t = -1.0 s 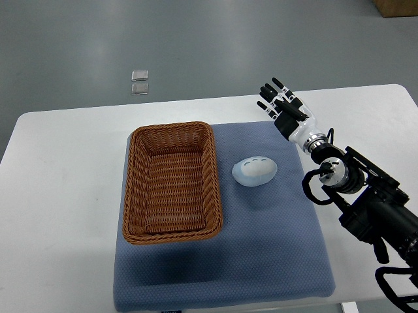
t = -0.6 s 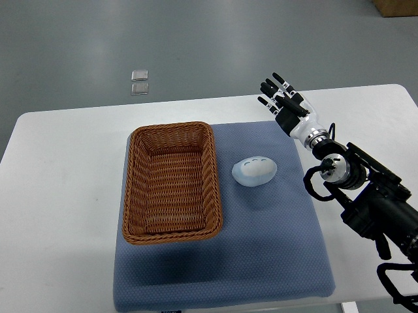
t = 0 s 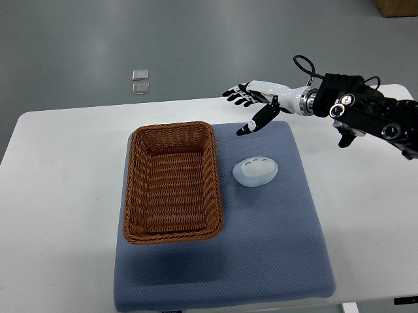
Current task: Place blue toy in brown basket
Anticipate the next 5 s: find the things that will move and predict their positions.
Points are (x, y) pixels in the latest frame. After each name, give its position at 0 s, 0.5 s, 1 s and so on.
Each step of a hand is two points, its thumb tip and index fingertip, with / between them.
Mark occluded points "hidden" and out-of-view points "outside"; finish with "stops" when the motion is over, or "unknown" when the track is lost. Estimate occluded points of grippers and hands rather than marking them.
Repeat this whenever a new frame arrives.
light blue plush toy: (255, 171) (255, 171) (255, 171) (254, 171) (259, 160) (213, 147) (174, 146) (169, 161) (171, 172) (172, 179) (171, 180)
black and white robot hand: (238, 133)/(224, 95) (259, 168)/(225, 142) (265, 180)/(235, 153) (267, 188)/(242, 158) (268, 170)/(254, 145) (223, 153)/(207, 128) (185, 152)/(168, 126) (178, 169)/(164, 143) (180, 183)/(166, 156) (181, 191)/(163, 159) (178, 189)/(154, 153)

